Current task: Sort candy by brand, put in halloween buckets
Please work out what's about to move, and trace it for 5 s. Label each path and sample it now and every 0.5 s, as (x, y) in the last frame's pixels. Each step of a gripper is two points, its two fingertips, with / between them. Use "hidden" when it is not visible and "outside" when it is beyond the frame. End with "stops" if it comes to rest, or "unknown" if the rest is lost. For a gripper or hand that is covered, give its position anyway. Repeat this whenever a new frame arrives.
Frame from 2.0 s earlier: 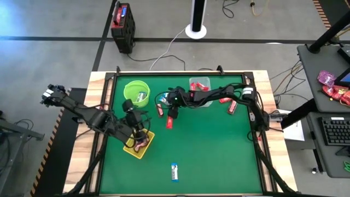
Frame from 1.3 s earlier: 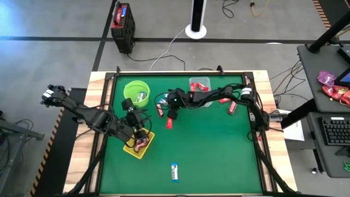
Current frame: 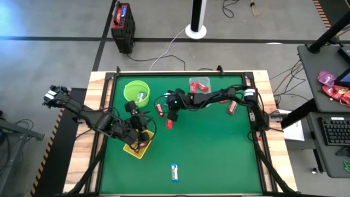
blue and white candy bar: (169, 104) (172, 106) (181, 121) (188, 133) stops
robot's left gripper: (151, 112)/(153, 117) (151, 112)/(153, 117) (151, 113)/(153, 117) (164, 130)/(164, 135) (180, 134)/(179, 137) (185, 133)/(185, 133) (185, 133)/(185, 133) (184, 134)/(184, 134) (184, 134)/(184, 134) stops
robot's right gripper: (167, 107)/(168, 103) (173, 108)/(175, 102) (184, 125)/(184, 124) (191, 132)/(191, 130) (196, 134)/(196, 132) (197, 136)/(198, 131) (192, 139)/(194, 131) (190, 138)/(191, 133) (190, 136)/(191, 134) stops

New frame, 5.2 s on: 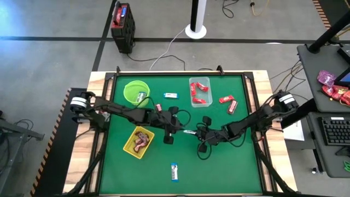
blue and white candy bar: (190, 132) (186, 131) (180, 125) hidden hidden hidden (139, 96) stops
robot's left gripper: (184, 128)/(184, 129) (186, 127)/(185, 133) (184, 128)/(184, 129) (152, 96)/(152, 97) (137, 88)/(138, 89) (136, 89)/(139, 92) (151, 99)/(152, 103) (150, 104)/(152, 109) stops
robot's right gripper: (191, 133)/(191, 133) (186, 131)/(186, 131) (185, 132)/(186, 128) (188, 126)/(191, 119) (188, 126)/(191, 119) (190, 124)/(193, 118) (207, 110)/(213, 106) (225, 108)/(232, 106) (227, 108)/(234, 107) (227, 109)/(233, 109) (227, 113)/(228, 113)

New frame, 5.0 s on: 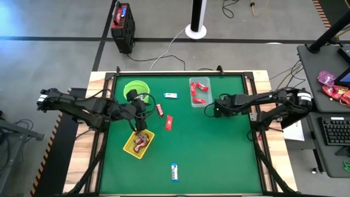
brown candy bar: hidden (207, 122) (186, 129) (176, 132) (174, 131) (173, 132) (150, 139) (143, 143) hidden (140, 145) (138, 143)
robot's left gripper: (151, 105)/(152, 110) (162, 121)/(162, 126) (171, 123)/(170, 130) (180, 124)/(180, 135) (178, 128)/(178, 132) (175, 131)/(174, 132) (142, 134)/(142, 135) (135, 142)/(135, 143) (136, 140)/(136, 144) (136, 138)/(136, 144) (139, 126)/(139, 132)
robot's right gripper: (227, 113)/(228, 113) (208, 127)/(209, 127) (188, 131)/(188, 130) (179, 133)/(179, 132) (178, 132)/(178, 131) (179, 134)/(180, 128) (179, 135)/(181, 126) (179, 135)/(181, 126) (179, 135)/(181, 125) (176, 128)/(179, 119) (165, 122)/(170, 116)

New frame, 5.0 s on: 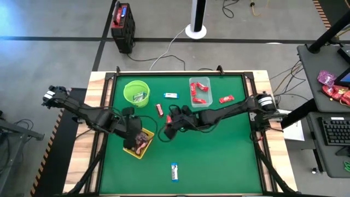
red candy bar: (169, 123) hidden hidden hidden hidden hidden hidden hidden (201, 94) stops
robot's left gripper: (139, 126)/(139, 132) (139, 118)/(140, 123) (139, 121)/(139, 127) (139, 122)/(140, 128) (140, 122)/(141, 128) (141, 122)/(143, 127) (142, 120)/(143, 126) (142, 119)/(144, 125) (142, 116)/(144, 122) (140, 109)/(143, 115) (140, 109)/(143, 115)
robot's right gripper: (165, 122)/(170, 116) (164, 123)/(172, 118) (165, 124)/(173, 120) (169, 124)/(171, 122) (171, 122)/(172, 121) (188, 99)/(190, 98) (197, 91)/(199, 90) (198, 90)/(201, 87) (184, 92)/(186, 87) (173, 97)/(174, 91) (171, 97)/(171, 92)

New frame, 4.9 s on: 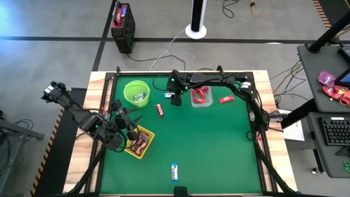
blue and white candy bar: (171, 95) (171, 95) (171, 95) (170, 103) (169, 120) (164, 137) (158, 132) (154, 119) (148, 106) (142, 95) hidden
robot's left gripper: (140, 109)/(143, 115) (140, 109)/(143, 115) (140, 109)/(143, 115) (140, 110)/(143, 115) (146, 123)/(147, 129) (157, 133)/(156, 139) (160, 133)/(160, 139) (161, 135)/(161, 136) (144, 101)/(145, 101) (136, 94)/(137, 95) (138, 97)/(139, 99)
robot's right gripper: (170, 97)/(171, 91) (171, 99)/(172, 92) (173, 99)/(173, 96) (173, 100)/(173, 98) (174, 121)/(173, 120) (169, 137)/(168, 136) (165, 136)/(164, 134) (166, 135)/(163, 133) (170, 109)/(171, 103) (180, 116)/(181, 109) (181, 120)/(183, 114)

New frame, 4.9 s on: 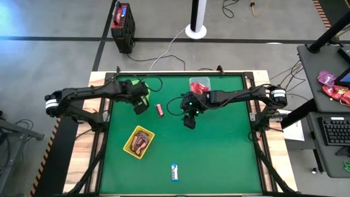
red candy bar: hidden (226, 99) hidden (226, 99) (226, 99) (227, 104) (227, 117) (227, 120) (226, 121) (222, 121) (218, 121)
robot's left gripper: (138, 97)/(139, 98) (138, 93)/(141, 98) (151, 101)/(153, 106) stops
robot's right gripper: (182, 119)/(183, 113) (181, 125)/(183, 119) (200, 126)/(203, 120) (218, 102)/(223, 97) (225, 101)/(230, 97) (222, 97)/(228, 94) (221, 111)/(227, 108) (224, 119)/(226, 114) (228, 123)/(229, 116) (228, 123)/(228, 119) (220, 124)/(220, 124)

